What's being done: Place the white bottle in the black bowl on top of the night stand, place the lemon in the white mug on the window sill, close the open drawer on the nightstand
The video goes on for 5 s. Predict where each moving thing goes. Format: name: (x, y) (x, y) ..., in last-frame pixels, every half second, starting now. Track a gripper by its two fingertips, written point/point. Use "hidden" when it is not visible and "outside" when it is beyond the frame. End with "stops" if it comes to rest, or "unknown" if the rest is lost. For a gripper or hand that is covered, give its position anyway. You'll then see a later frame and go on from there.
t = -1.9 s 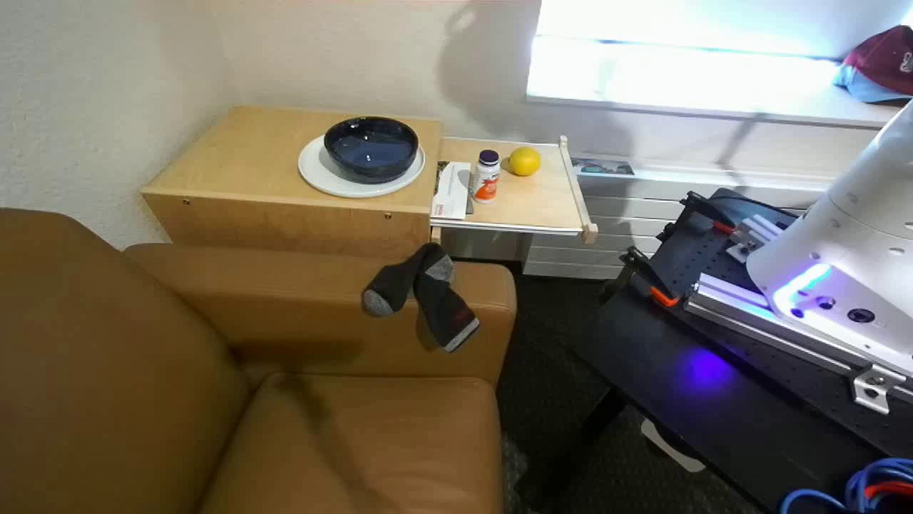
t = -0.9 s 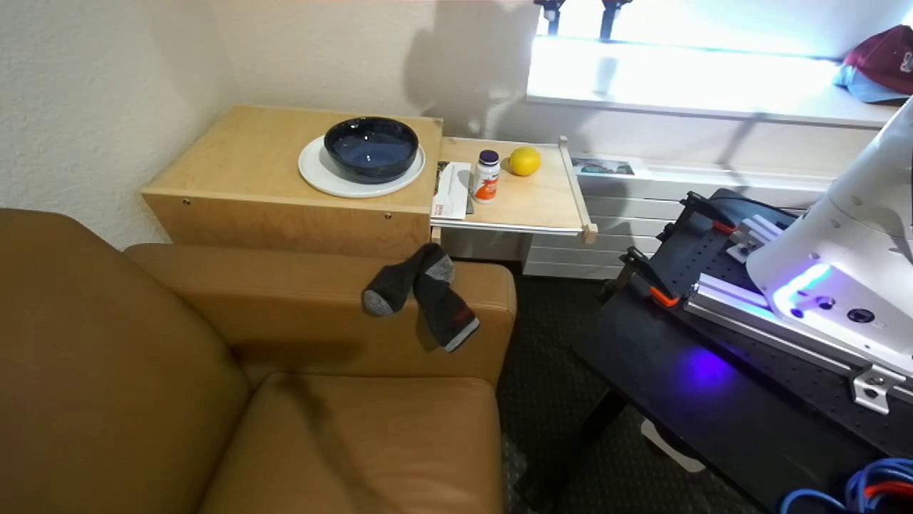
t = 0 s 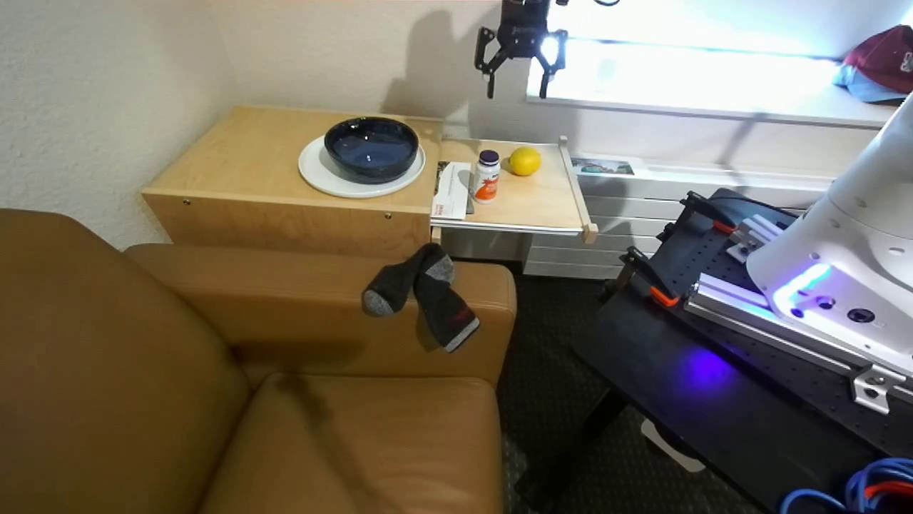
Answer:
white bottle with orange label: (486, 176) (486, 176) (486, 176) (486, 176) (482, 165) (478, 153) (474, 141) (462, 123) (437, 99) (403, 82) (382, 89)
gripper: (540, 97)/(493, 97) (540, 133)/(495, 138) (509, 140)/(466, 133) (512, 167)/(471, 162) (519, 176)/(479, 172) (509, 179)/(485, 176) (487, 143)/(462, 138) (468, 104)/(440, 98) (453, 103)/(426, 99) (411, 80)/(383, 75) (398, 90)/(371, 83)

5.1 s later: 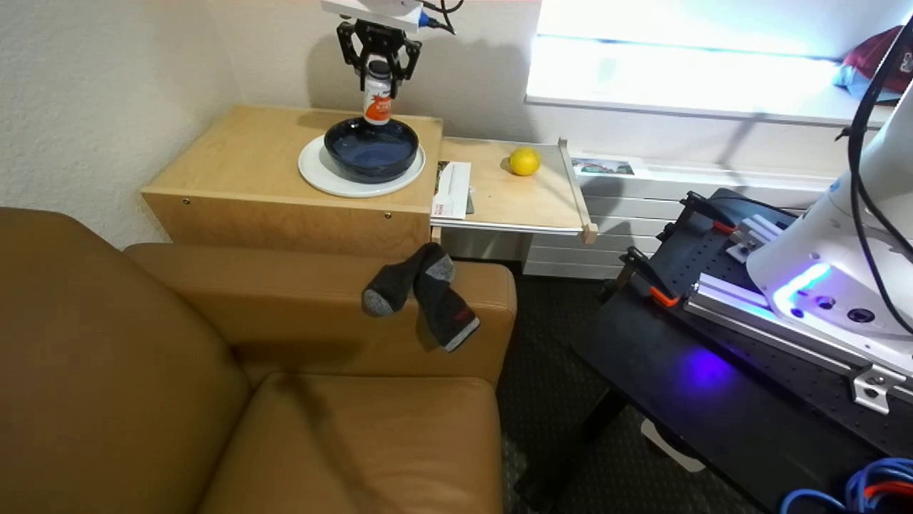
white bottle with orange label: (377, 91) (365, 102) (369, 119) (374, 128) stops
gripper: (392, 96)/(365, 90) (372, 106)/(347, 98) (385, 123)/(361, 117) (388, 132)/(365, 126) (396, 129)/(358, 118) (407, 79)/(364, 68) (505, 68)/(461, 69) (555, 132)/(515, 130) (552, 134)/(519, 129) (549, 155)/(532, 143) (543, 158)/(528, 145)

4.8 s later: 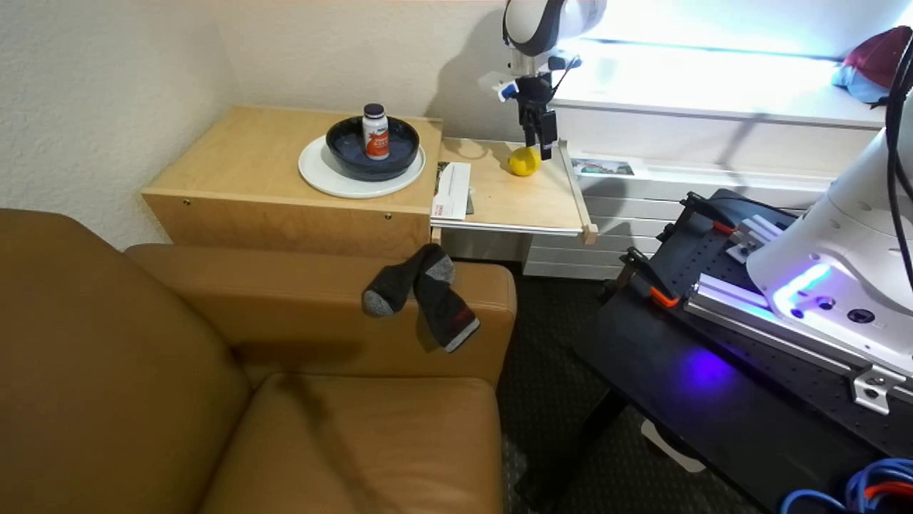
yellow lemon: (524, 161) (524, 162) (524, 164) (550, 135) (577, 106) (593, 77) (621, 37) (638, 14) (623, 20) (609, 26) (614, 33)
gripper: (546, 158)/(530, 146) (537, 166)/(524, 150) (533, 170)/(522, 157) (530, 169)/(521, 158) (582, 125)/(570, 116) (606, 72)/(589, 59) (623, 53)/(614, 39) (645, 11)/outside (628, 22)/(635, 12) (603, 34)/(617, 26) (605, 41)/(620, 33)

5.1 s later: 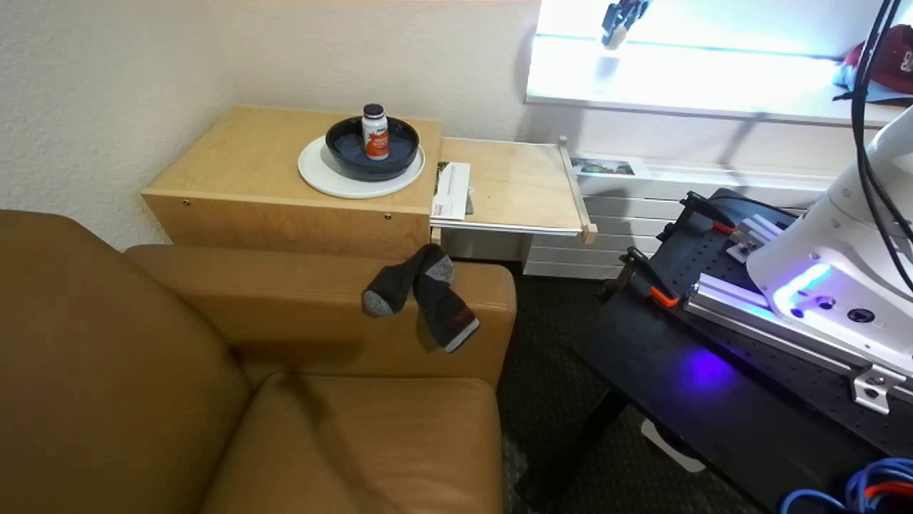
gripper: (605, 44)/(620, 36) (606, 54)/(623, 47) (601, 48)/(626, 39) (599, 31)/(622, 26) (618, 11)/(630, 13) (623, 16)/(626, 22) (618, 67)/(627, 66) (618, 124)/(633, 121) (616, 132)/(634, 128) (611, 175)/(639, 170) (598, 185)/(628, 182)

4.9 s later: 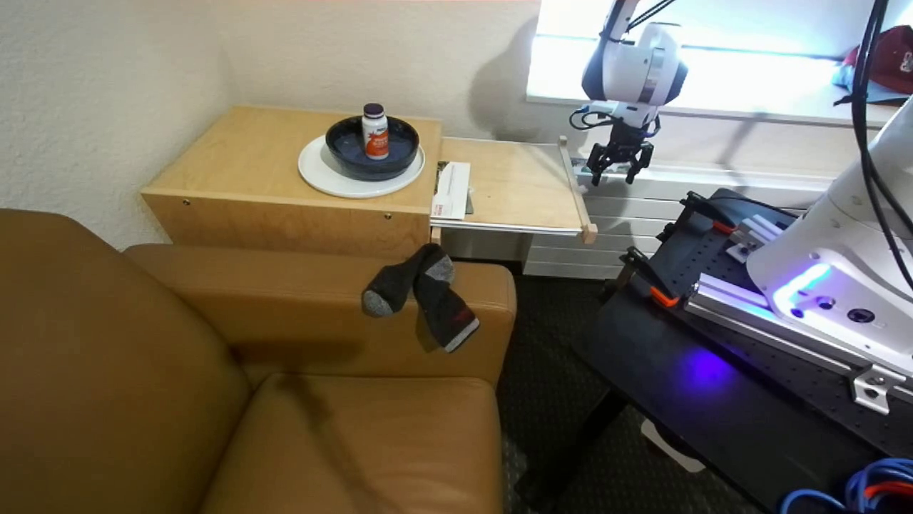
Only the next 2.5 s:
wooden drawer: (509, 186) (509, 186) (479, 184) (442, 182) (406, 180) (381, 178)
gripper: (598, 185)/(628, 182) (592, 193)/(622, 189) (560, 190)/(589, 183) (515, 190)/(539, 179) (470, 193)/(489, 174) (527, 171)/(548, 151)

